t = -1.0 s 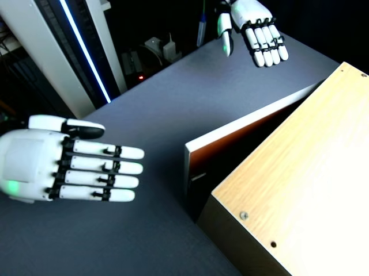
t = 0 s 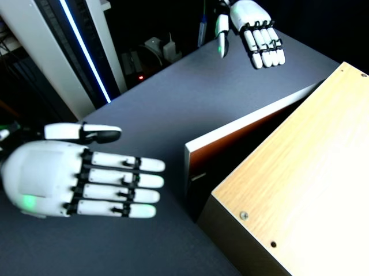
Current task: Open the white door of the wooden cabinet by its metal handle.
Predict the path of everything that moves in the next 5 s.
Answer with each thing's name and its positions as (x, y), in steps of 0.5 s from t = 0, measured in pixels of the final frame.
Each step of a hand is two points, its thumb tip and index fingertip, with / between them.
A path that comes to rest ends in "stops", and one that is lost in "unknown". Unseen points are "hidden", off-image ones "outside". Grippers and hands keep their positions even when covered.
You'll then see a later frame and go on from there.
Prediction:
white cabinet door with brown inner side: (248, 151) (248, 151) (247, 151) (244, 142) (240, 128) (239, 121) (240, 114) (242, 108) (242, 108) (248, 101) (255, 94)
left robot hand: (121, 133)/(165, 166) (137, 139)/(183, 183) (148, 142)/(196, 184) (152, 135)/(200, 166) (148, 120)/(198, 139) (141, 95)/(193, 108) (140, 86)/(190, 93) (141, 84)/(189, 88) (141, 82)/(189, 87) (146, 85)/(194, 90) (153, 88)/(201, 93)
right robot hand: (222, 57)/(259, 68) (221, 58)/(258, 69) (221, 58)/(256, 70) (220, 58)/(256, 70) (221, 57)/(256, 70) (222, 57)/(256, 69) (224, 58)/(259, 69) (223, 58)/(259, 68) (231, 56)/(261, 67) (234, 56)/(262, 67) (235, 56)/(263, 67)

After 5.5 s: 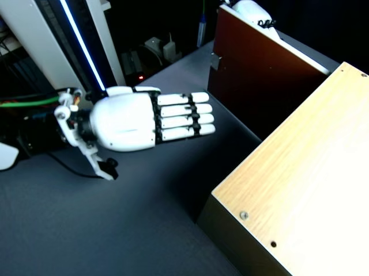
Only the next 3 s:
left robot hand: (160, 91)/(209, 97) (161, 79)/(205, 78) (161, 66)/(202, 60) (163, 53)/(202, 43) (172, 34)/(208, 22) (167, 58)/(215, 53) (152, 77)/(201, 85)
right robot hand: (235, 56)/(264, 66) (236, 56)/(265, 66) (236, 56)/(265, 66) (236, 56)/(266, 66) (237, 56)/(266, 66) (237, 55)/(267, 63) (239, 52)/(269, 60)

